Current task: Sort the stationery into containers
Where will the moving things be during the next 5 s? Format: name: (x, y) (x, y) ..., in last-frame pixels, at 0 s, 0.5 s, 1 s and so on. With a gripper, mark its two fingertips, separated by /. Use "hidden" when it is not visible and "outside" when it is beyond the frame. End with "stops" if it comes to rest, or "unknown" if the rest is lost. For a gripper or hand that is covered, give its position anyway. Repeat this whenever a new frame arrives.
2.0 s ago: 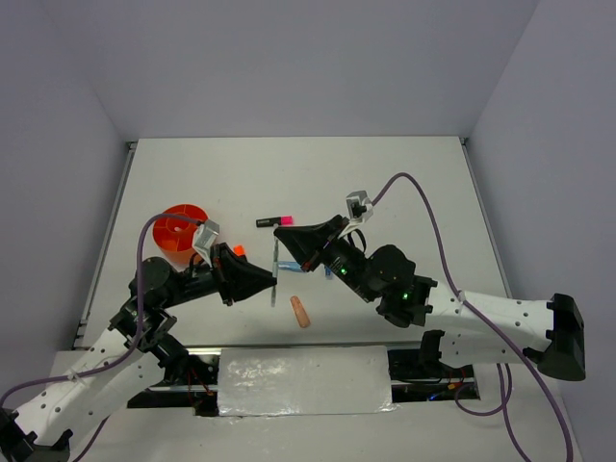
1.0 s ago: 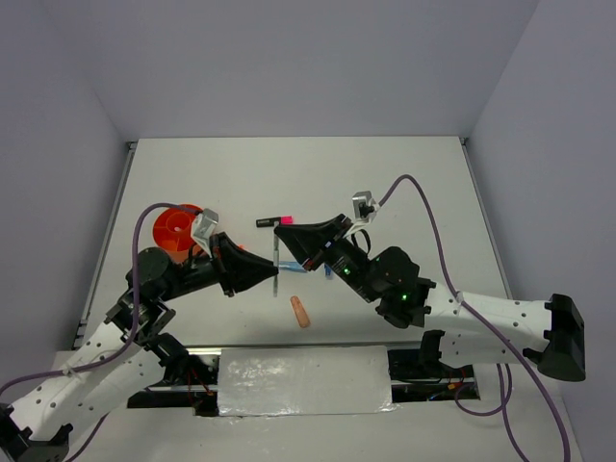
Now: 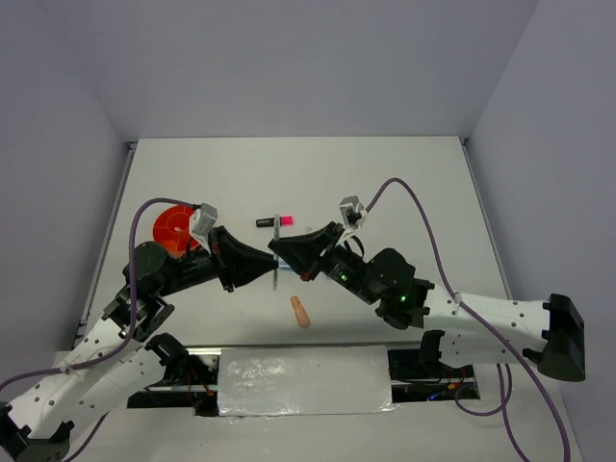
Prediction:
thin grey-green pen: (276, 252) (273, 254) (273, 257) (273, 261) (273, 263) (272, 264) (270, 265) (261, 280) (259, 270) (266, 265) (271, 264)
robot's left gripper: (278, 259)/(279, 262) (283, 260)/(283, 262) (282, 264)/(283, 266) (282, 269)/(282, 272) (282, 270)/(282, 272) (283, 264)/(284, 266) (279, 268)/(280, 270) (267, 282)/(267, 285) (268, 274)/(269, 277) (280, 267)/(281, 270) (282, 278)/(282, 281)
robot's right gripper: (271, 240)/(271, 240) (268, 243)/(269, 242) (262, 247)/(276, 231) (260, 229)/(273, 216) (265, 228)/(265, 228) (266, 227)/(267, 226) (259, 230)/(260, 228) (256, 251)/(257, 249) (250, 283)/(255, 268) (263, 292)/(271, 272) (270, 254)/(281, 232)

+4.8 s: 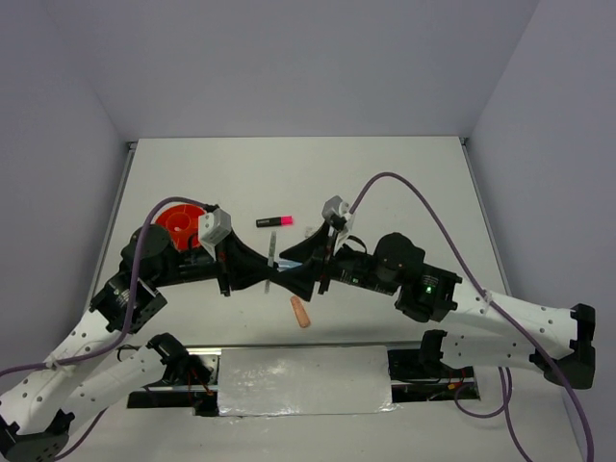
thin grey-green pen: (269, 262) (272, 268) (275, 275) (282, 247) (236, 200) (195, 202) hidden hidden (186, 218) stops
robot's left gripper: (279, 268)/(279, 270) (283, 280)/(283, 283) (282, 280)/(282, 283) (265, 252)/(281, 279) (150, 237)/(189, 228) (133, 242)/(168, 227) (144, 238)/(179, 226) (167, 238)/(202, 228) (219, 270)/(249, 262) (231, 256)/(258, 247) (231, 255)/(249, 250)
robot's right gripper: (270, 275)/(280, 253) (269, 251)/(276, 233) (274, 265)/(276, 255) (279, 234)/(281, 232) (242, 189)/(245, 188) (188, 186)/(190, 185) (175, 207)/(192, 197) (230, 205)/(255, 197) (304, 244)/(331, 241) (311, 258)/(337, 255) (310, 263)/(335, 259)

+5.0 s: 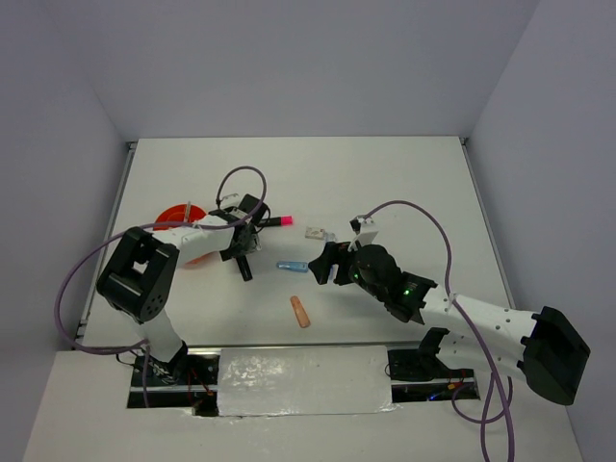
black highlighter with orange cap: (243, 263) (231, 234) (220, 206) (220, 193) (224, 202) (220, 200) (215, 198) (207, 204) (201, 213) (198, 220) (196, 218)
robot's left gripper: (230, 255)/(249, 250) (237, 253)/(246, 251) (217, 191)/(227, 189) (219, 176)/(230, 176) (222, 189)/(232, 191) (217, 171)/(228, 174) (207, 181)/(216, 183) (201, 180)/(210, 182) (196, 185)/(205, 187) (186, 185)/(201, 187) (195, 161)/(227, 167)
robot's right gripper: (310, 263)/(335, 259) (311, 263)/(336, 258) (312, 262)/(338, 257) (291, 274)/(309, 257) (256, 248)/(274, 227) (276, 253)/(295, 234) (290, 265)/(308, 245) stops

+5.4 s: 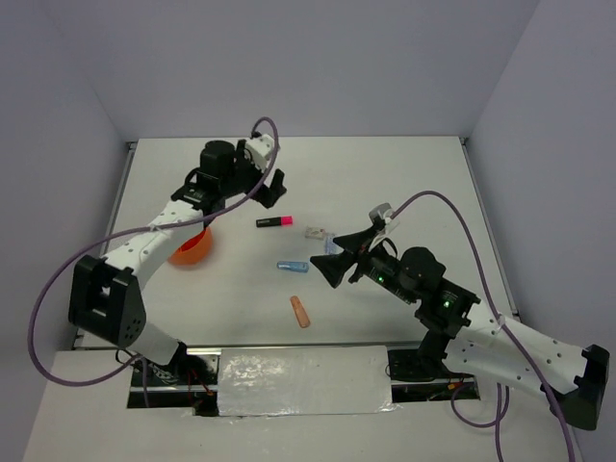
black highlighter with pink cap: (274, 221) (274, 221) (274, 221) (275, 223) (277, 224) (278, 222) (279, 220) hidden (205, 184) (204, 185) hidden
robot's left gripper: (261, 168)/(284, 188) (275, 214)/(289, 231) (282, 208)/(292, 224) (284, 215)/(289, 224) (284, 215)/(291, 227) (287, 217)/(291, 223) (274, 190)/(280, 196) (213, 160)/(222, 164) (205, 173)/(214, 176) (196, 181)/(206, 183) (191, 180)/(201, 181)
robot's right gripper: (312, 256)/(334, 239) (327, 270)/(346, 249) (324, 277)/(343, 255) (327, 277)/(346, 253) (331, 278)/(349, 254) (333, 280)/(351, 255) (334, 281)/(352, 255) (332, 285)/(348, 258) stops

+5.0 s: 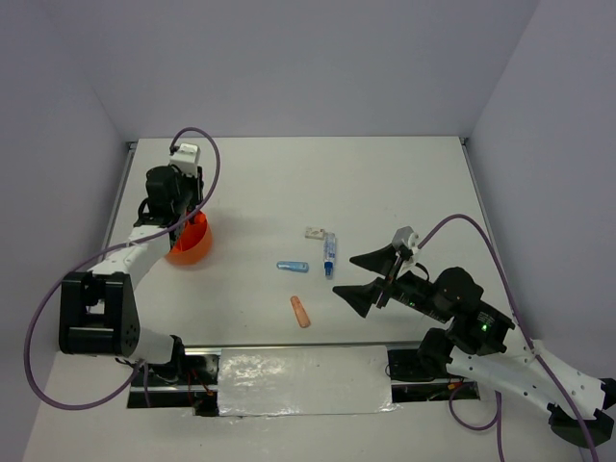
robot's left gripper: (191, 180)/(201, 181) (189, 185)/(199, 186) (187, 186)/(197, 187) (184, 188)/(194, 189) (183, 187)/(193, 188) (183, 190)/(195, 191) (180, 190)/(197, 191) (184, 190)/(197, 191) (183, 191)/(199, 193) (190, 190)/(200, 191) (185, 184)/(195, 185)

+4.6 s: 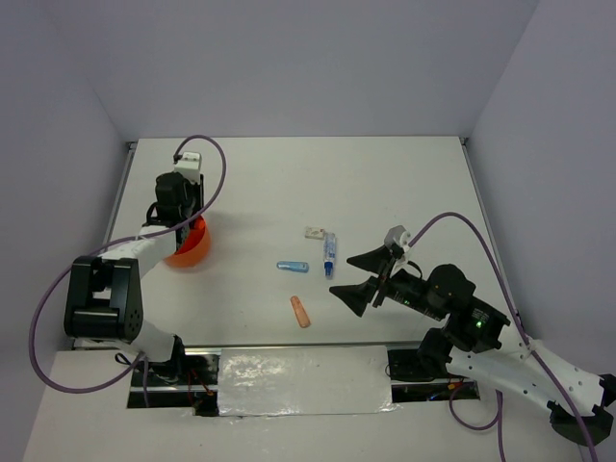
black highlighter with pink cap: hidden hidden hidden hidden (195, 209) (194, 208) (193, 208) (192, 209) (192, 210) (189, 213) (184, 216)
robot's left gripper: (190, 190)/(199, 191) (183, 182)/(193, 182) (187, 182)/(198, 183) (183, 191)/(199, 193) (174, 185)/(201, 187) (166, 165)/(200, 165) (72, 207)/(112, 190) (117, 227)/(154, 214) (121, 227)/(159, 216) stops
robot's right gripper: (329, 286)/(346, 260) (331, 286)/(348, 259) (333, 287)/(349, 259) (332, 288)/(349, 260) (331, 288)/(347, 260) (321, 280)/(340, 256) (245, 212)/(252, 210) (212, 180)/(224, 179) (187, 197)/(197, 195) (182, 203)/(192, 201) (179, 217)/(190, 214)

